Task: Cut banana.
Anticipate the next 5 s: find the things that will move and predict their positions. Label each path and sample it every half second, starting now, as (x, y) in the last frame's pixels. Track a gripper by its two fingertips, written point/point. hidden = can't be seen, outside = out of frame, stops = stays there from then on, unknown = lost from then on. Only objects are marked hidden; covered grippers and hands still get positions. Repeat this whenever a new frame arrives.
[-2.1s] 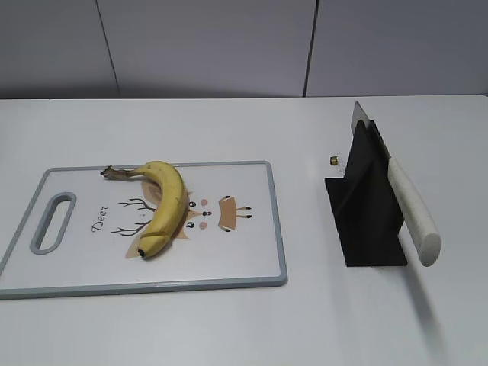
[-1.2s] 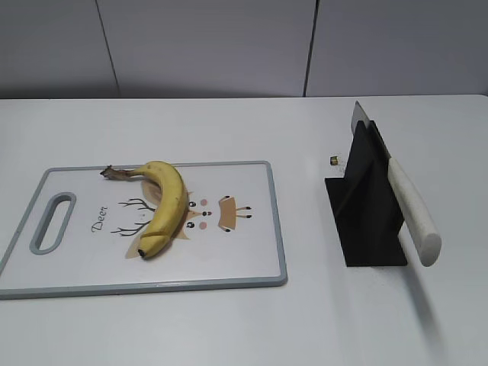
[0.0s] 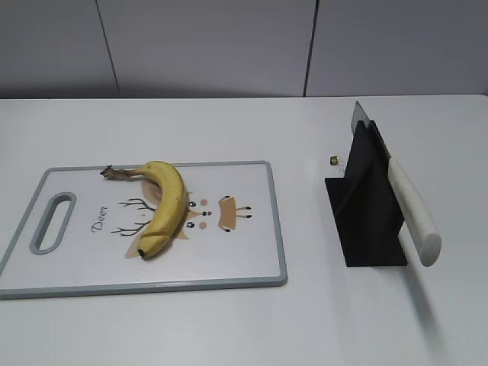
white-handled knife: (399, 181) (399, 181) (399, 181) (399, 181) (399, 181) (399, 181) (399, 182) (401, 180) (409, 165) (420, 128) (378, 90)
robot's right gripper: outside outside outside (422, 183)/(486, 176) (388, 219)/(446, 211) (383, 241)/(432, 234) (406, 241)/(422, 239) (407, 239)/(423, 237) (417, 215)/(434, 214) (429, 164)/(447, 163) (436, 151)/(451, 146)

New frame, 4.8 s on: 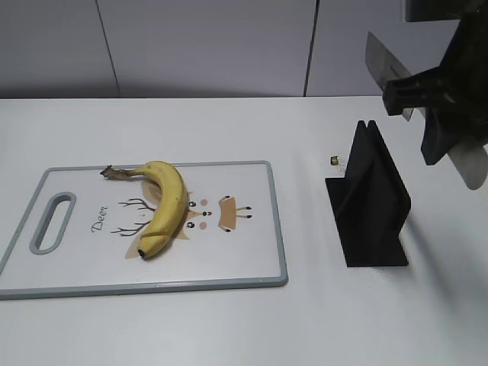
white-handled knife: (426, 109) (325, 70) (274, 113) (214, 154) (185, 166) (179, 162) (181, 171) (185, 186) (189, 200) (190, 204) (191, 207)
robot's left gripper: outside outside outside (33, 84)/(39, 132) (87, 141)/(85, 185) (92, 153)/(91, 186) (89, 172)/(89, 173) (103, 199)/(103, 200) (111, 210)/(111, 211) (114, 215)/(114, 215) (116, 216)/(116, 217)
robot's right gripper: (437, 157)/(455, 156) (398, 125)/(406, 116) (360, 149)/(362, 138) (312, 181)/(310, 170) (272, 176)/(270, 165) (270, 176)/(269, 166) (264, 177)/(263, 167) (267, 201)/(266, 191) (266, 208)/(266, 198) (267, 216)/(266, 206) (267, 216)/(266, 206)

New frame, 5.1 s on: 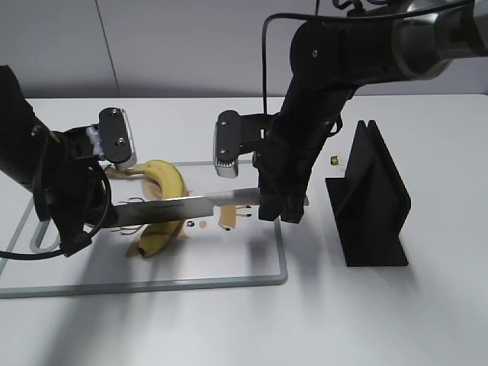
white-handled knife: (191, 207) (192, 215) (191, 213) (188, 198) (187, 181) (191, 184) (191, 156) (231, 109) (302, 111) (411, 103) (421, 136)
robot's left gripper: (116, 216)/(116, 217) (122, 224)/(122, 224) (124, 224)/(124, 226) (112, 200)/(112, 202) (106, 185)/(106, 186) (103, 142)/(110, 185) (30, 78)/(62, 109) outside outside outside outside
robot's right gripper: (267, 216)/(266, 206) (266, 229)/(266, 219) (266, 234)/(266, 224) (265, 208)/(264, 198) (266, 193)/(265, 182) (267, 193)/(267, 183) (269, 172)/(270, 161) (272, 146)/(282, 141) (326, 146)/(340, 144) (430, 139)/(445, 139) (433, 174)/(449, 175)

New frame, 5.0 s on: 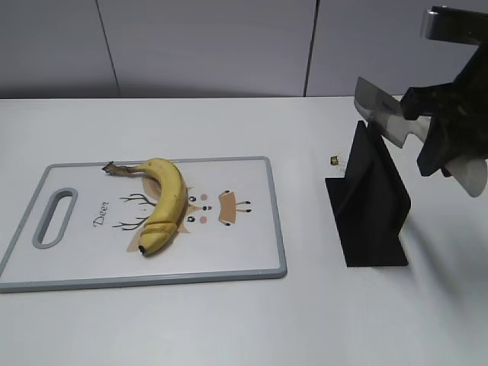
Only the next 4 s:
white-handled knife: (421, 136) (412, 159) (403, 182) (401, 187) stops
robot's right gripper: (433, 174)/(449, 175) (428, 205)/(444, 206) (414, 213)/(436, 216) (403, 204)/(458, 209) (480, 236)/outside outside outside stops

